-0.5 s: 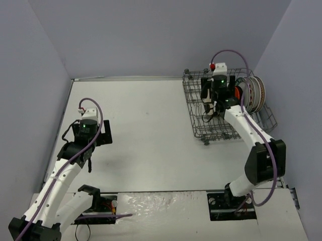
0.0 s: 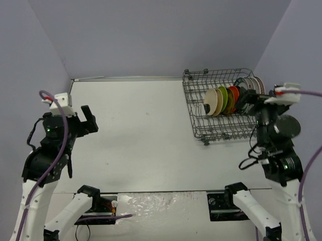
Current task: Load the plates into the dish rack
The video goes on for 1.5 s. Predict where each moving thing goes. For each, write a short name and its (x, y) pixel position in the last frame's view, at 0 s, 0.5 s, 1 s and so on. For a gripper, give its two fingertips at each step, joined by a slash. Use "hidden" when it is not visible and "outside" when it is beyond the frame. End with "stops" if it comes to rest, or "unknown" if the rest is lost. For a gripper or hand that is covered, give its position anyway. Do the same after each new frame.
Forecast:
robot's left gripper: (72, 120)/(94, 116) (63, 137)/(86, 133) (66, 141)/(88, 137) (69, 142)/(91, 138)
robot's right gripper: (242, 86)/(269, 89) (253, 120)/(279, 123) (248, 122)/(273, 125) (247, 122)/(272, 125)

